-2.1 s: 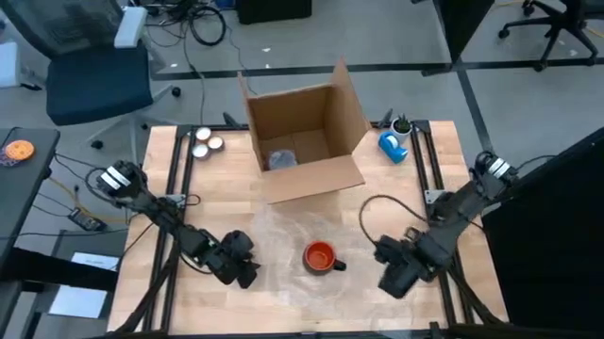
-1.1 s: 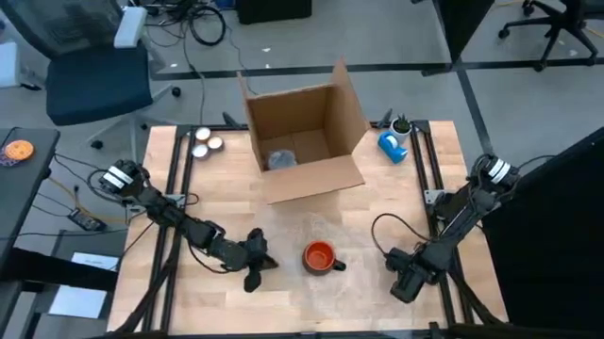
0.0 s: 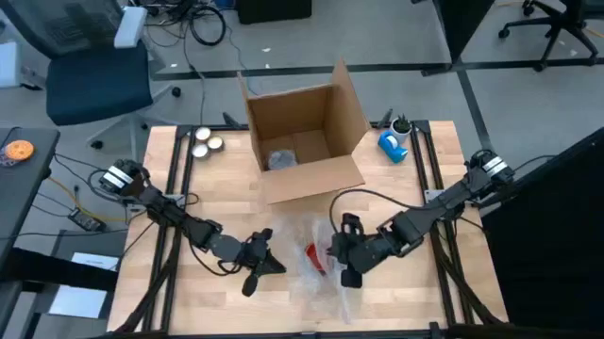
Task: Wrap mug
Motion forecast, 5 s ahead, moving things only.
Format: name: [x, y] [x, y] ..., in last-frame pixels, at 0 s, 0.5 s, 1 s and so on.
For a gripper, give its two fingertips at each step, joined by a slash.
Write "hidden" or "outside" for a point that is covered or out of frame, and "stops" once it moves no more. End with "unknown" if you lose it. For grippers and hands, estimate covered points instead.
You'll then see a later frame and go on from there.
left gripper: [286, 271]/[286, 269] [290, 266]/[290, 265] [290, 265]/[290, 263] [290, 263]/[290, 261] [290, 263]/[290, 260] [294, 266]/[293, 263] [297, 270]/[296, 266] [302, 267]/[302, 264] [310, 261]/[309, 257] [315, 255]/[314, 252] [315, 255]/[314, 252]
right gripper: [327, 252]/[327, 250] [319, 258]/[319, 255] [316, 257]/[316, 254] [314, 255]/[314, 252] [311, 254]/[311, 250] [310, 254]/[310, 250] [308, 253]/[308, 250] [309, 253]/[309, 249] [312, 252]/[312, 248] [314, 253]/[314, 246] [313, 257]/[312, 244]

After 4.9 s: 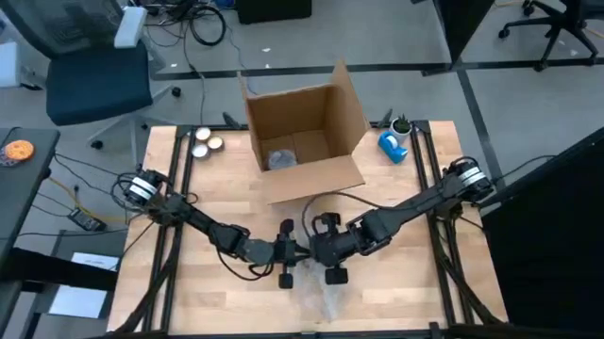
left gripper: [315, 255]/[314, 252] [313, 255]/[312, 252] [314, 250]/[313, 246] [308, 240]/[308, 237] [301, 233]/[301, 231] [307, 239]/[307, 237] [314, 247]/[314, 244] [311, 245]/[311, 242] [305, 236]/[305, 233] [308, 237]/[308, 234] [313, 244]/[312, 241]
right gripper: [313, 258]/[311, 244] [313, 255]/[312, 246] [312, 252]/[311, 245] [312, 249]/[312, 244] [312, 249]/[312, 244] [312, 248]/[312, 244] [316, 245]/[315, 241] [313, 246]/[312, 241] [311, 250]/[310, 243] [320, 264]/[318, 257] [332, 304]/[329, 292]

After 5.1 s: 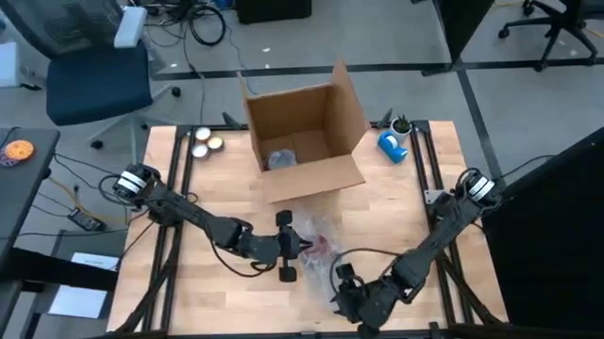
left gripper: [313, 246]/[312, 243] [318, 250]/[317, 246] [313, 250]/[313, 244] [317, 251]/[316, 244] [326, 248]/[323, 241] stops
right gripper: [335, 313]/[331, 300] [335, 310]/[332, 299] [336, 293]/[333, 287] [350, 302]/[344, 291] [353, 299]/[346, 289] [349, 300]/[343, 291] [344, 303]/[338, 295] [341, 299]/[335, 293] [341, 295]/[337, 289] [338, 292]/[333, 287] [336, 290]/[331, 285]

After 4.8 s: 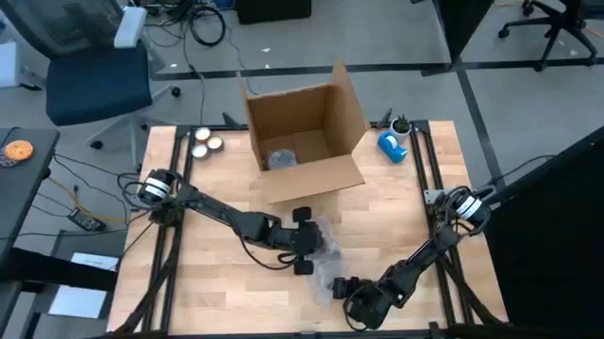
left gripper: [325, 245]/[323, 239] [325, 245]/[323, 239] [324, 245]/[322, 239] [324, 253]/[323, 247] [325, 255]/[323, 249] [325, 255]/[323, 250] [325, 255]/[323, 250] [325, 255]/[324, 250] [323, 253]/[321, 247] [314, 254]/[313, 246] [309, 259]/[307, 247]
right gripper: [336, 291]/[331, 285] [335, 289]/[331, 284] [328, 294]/[327, 291] [329, 296]/[328, 293] [329, 300]/[328, 296] [339, 311]/[337, 297] [346, 305]/[344, 288] [344, 296]/[345, 277] [333, 287]/[336, 267] [326, 276]/[330, 256] [325, 265]/[327, 244]

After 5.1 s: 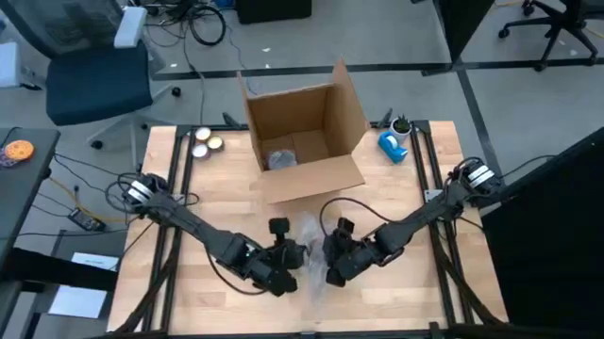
left gripper: [308, 260]/[307, 248] [324, 266]/[322, 257] [325, 258]/[323, 250] [325, 258]/[323, 252] [324, 273]/[322, 269] [323, 288]/[321, 285] [317, 264]/[315, 261] [325, 283]/[324, 281] [319, 265]/[317, 262] [312, 257]/[311, 254] [308, 254]/[306, 251]

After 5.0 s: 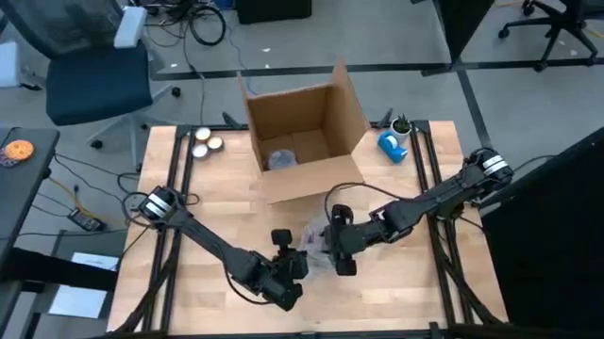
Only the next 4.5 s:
left gripper: [308, 254]/[306, 251] [303, 249]/[301, 246] [302, 245]/[299, 232] [306, 249]/[302, 235] [309, 253]/[305, 238] [305, 250]/[301, 238] [296, 243]/[293, 235] [288, 237]/[286, 233] stops

